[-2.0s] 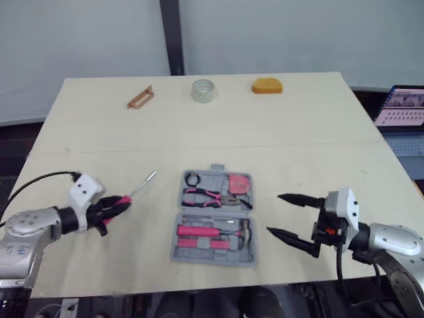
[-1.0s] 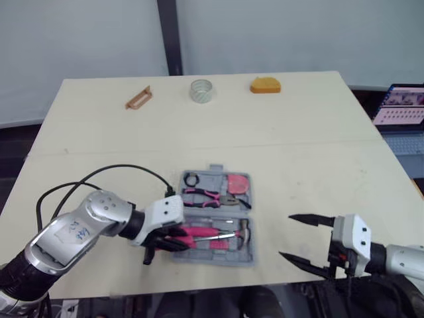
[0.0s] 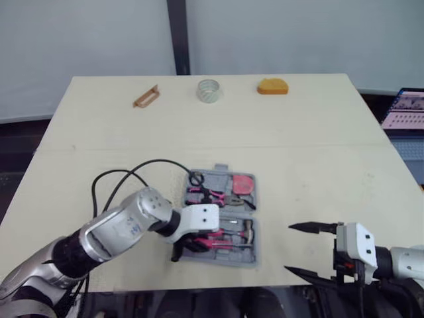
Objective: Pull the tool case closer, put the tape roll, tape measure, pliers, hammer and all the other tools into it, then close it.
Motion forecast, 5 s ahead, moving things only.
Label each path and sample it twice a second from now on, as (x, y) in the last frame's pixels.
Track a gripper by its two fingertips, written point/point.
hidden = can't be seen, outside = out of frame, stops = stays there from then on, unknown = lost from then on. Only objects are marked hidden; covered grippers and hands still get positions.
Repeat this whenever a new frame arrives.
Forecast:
pink-handled screwdriver: (215, 244) (216, 251) (216, 251) (216, 250) (217, 254) stops
left gripper: (209, 238)/(210, 250) (213, 246)/(215, 257) (213, 246)/(215, 257) (213, 245)/(214, 256) (212, 248)/(213, 258) (211, 243)/(213, 267) (214, 244)/(215, 250) (210, 242)/(211, 245) (208, 250)/(208, 253) (209, 253)/(209, 256) (209, 254)/(209, 257)
right gripper: (288, 227)/(284, 266) (288, 226)/(284, 266) (289, 225)/(284, 264) (290, 225)/(284, 263) (290, 223)/(284, 261) (291, 222)/(284, 260) (289, 219)/(282, 256) (288, 215)/(280, 251) (287, 217)/(280, 255) (287, 219)/(282, 258) (287, 219)/(282, 258)

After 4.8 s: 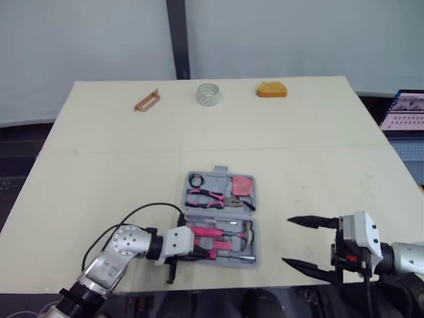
pink-handled screwdriver: (217, 255) (215, 256) (215, 257) (215, 256) (214, 256) (212, 255) (212, 255) (212, 255) (213, 254) (217, 258) (222, 265)
left gripper: (209, 254)/(209, 256) (209, 255)/(209, 258) (209, 256)/(209, 258) (168, 241)/(176, 256) (131, 231)/(146, 255) (132, 226)/(143, 240) (161, 214)/(161, 216) (177, 212)/(177, 214) (182, 210)/(182, 212) (185, 213)/(185, 215) (187, 220)/(187, 222)
right gripper: (287, 219)/(282, 258) (287, 219)/(282, 258) (286, 217)/(280, 256) (284, 222)/(276, 257) (282, 227)/(274, 258) (284, 228)/(278, 245) (277, 221)/(277, 223) (265, 214)/(265, 216) (254, 214)/(254, 216) (250, 215)/(250, 217) (252, 219)/(252, 221)

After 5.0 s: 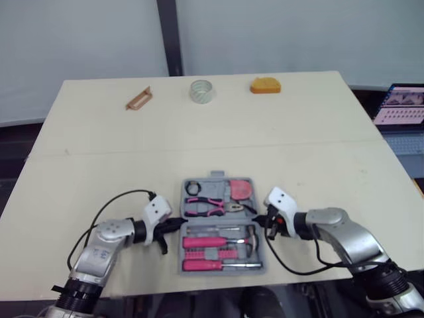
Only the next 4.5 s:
pink-handled screwdriver: (222, 265) (223, 272) (223, 275) (222, 278) stops
grey tool case: (221, 226) (221, 231) (221, 234) (221, 236) (221, 236) (221, 236) (220, 236) (220, 237) (219, 240) (220, 246)
left gripper: (187, 220)/(187, 222) (187, 225)/(187, 227) (186, 228)/(186, 230) (181, 228)/(181, 230) (167, 227)/(167, 230) (192, 256)/(192, 258) (195, 258)/(195, 261) (199, 261)/(199, 264) stops
right gripper: (252, 219)/(252, 221) (252, 223)/(252, 225) (252, 225)/(252, 227) (255, 226)/(255, 228) (265, 212)/(265, 214) (254, 183)/(254, 185) (248, 188)/(247, 188) (241, 192)/(239, 190) (240, 198)/(237, 200) (248, 205)/(243, 220)

